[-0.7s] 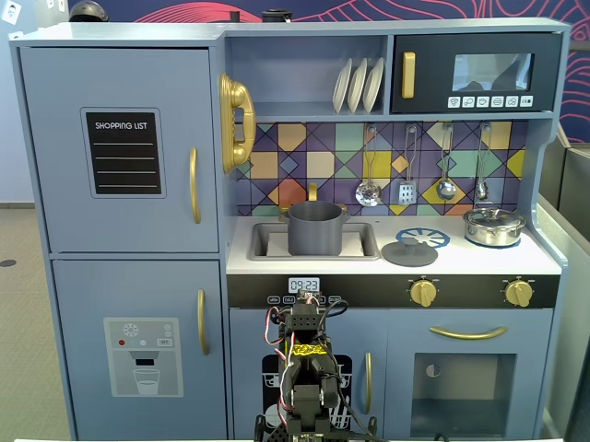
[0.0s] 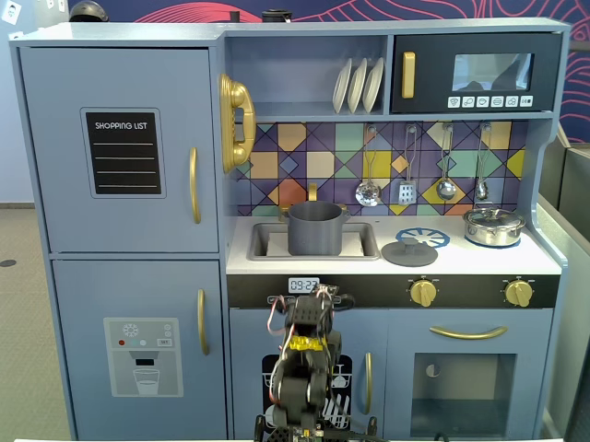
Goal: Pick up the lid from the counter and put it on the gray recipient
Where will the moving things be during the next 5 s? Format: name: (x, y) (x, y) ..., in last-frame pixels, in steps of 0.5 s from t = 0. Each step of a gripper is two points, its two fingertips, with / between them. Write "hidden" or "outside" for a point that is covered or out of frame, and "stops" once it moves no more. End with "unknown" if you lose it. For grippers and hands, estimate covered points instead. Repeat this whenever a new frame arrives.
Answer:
gray pot lid: (409, 252) (409, 252) (409, 252) (409, 252) (409, 252) (410, 252) (412, 252) (414, 252) (407, 233) (371, 201) (318, 197)
black robot gripper: (319, 316)/(325, 317) (324, 274)/(331, 275) (340, 253)/(351, 255) (365, 247)/(381, 249) (387, 242)/(408, 245) (397, 241)/(417, 245) (406, 241)/(420, 245) (408, 241)/(419, 245) (401, 222)/(412, 225) (364, 190)/(376, 192) (312, 187)/(324, 187)

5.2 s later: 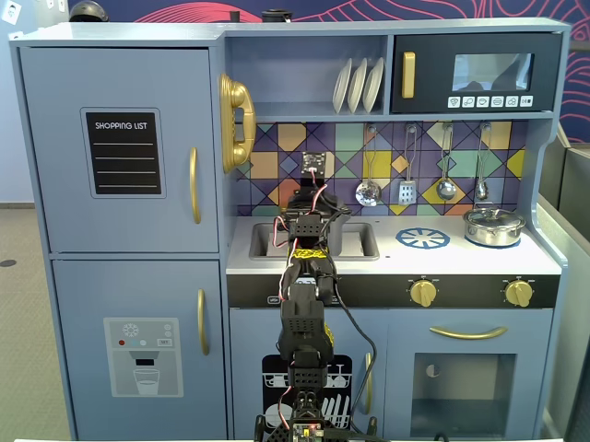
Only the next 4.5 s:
black robot gripper: (310, 192)/(322, 192) (310, 193)/(322, 193) (310, 198)/(323, 198) (308, 199)/(323, 199) (304, 199)/(326, 199) (306, 210)/(326, 210) (307, 259)/(318, 259) (308, 300)/(315, 300) (308, 320)/(314, 320) (307, 320)/(313, 320)

